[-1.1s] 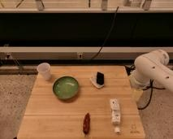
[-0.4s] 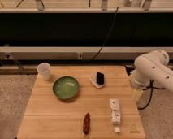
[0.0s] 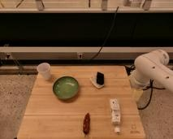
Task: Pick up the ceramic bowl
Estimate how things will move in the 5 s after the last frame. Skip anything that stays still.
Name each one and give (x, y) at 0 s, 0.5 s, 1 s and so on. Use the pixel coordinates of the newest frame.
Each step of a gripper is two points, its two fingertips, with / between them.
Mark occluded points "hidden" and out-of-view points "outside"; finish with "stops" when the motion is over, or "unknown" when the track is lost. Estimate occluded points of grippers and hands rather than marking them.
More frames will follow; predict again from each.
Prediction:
robot's right gripper: (134, 100)/(129, 81) (134, 100)/(129, 81) (125, 99)/(119, 80) (116, 98)/(109, 79) (110, 96)/(101, 78) (104, 95)/(93, 79) (97, 95)/(85, 80) (93, 96)/(80, 82) (92, 97)/(78, 84) (90, 99)/(76, 87) (89, 99)/(74, 88)

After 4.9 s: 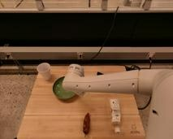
green ceramic bowl: (66, 88) (66, 88) (66, 88) (66, 88) (66, 88) (69, 89) (70, 90) (70, 89) (71, 88) (72, 87) (73, 86)
robot's right gripper: (89, 99)/(75, 88) (88, 100)/(73, 89) (87, 100)/(73, 90) (87, 100)/(73, 91) (87, 101)/(73, 92) (84, 99)/(77, 95) (81, 97)/(80, 97) (82, 96)/(81, 95) (82, 93)/(81, 92) (83, 90)/(82, 89) (83, 88)/(82, 87)

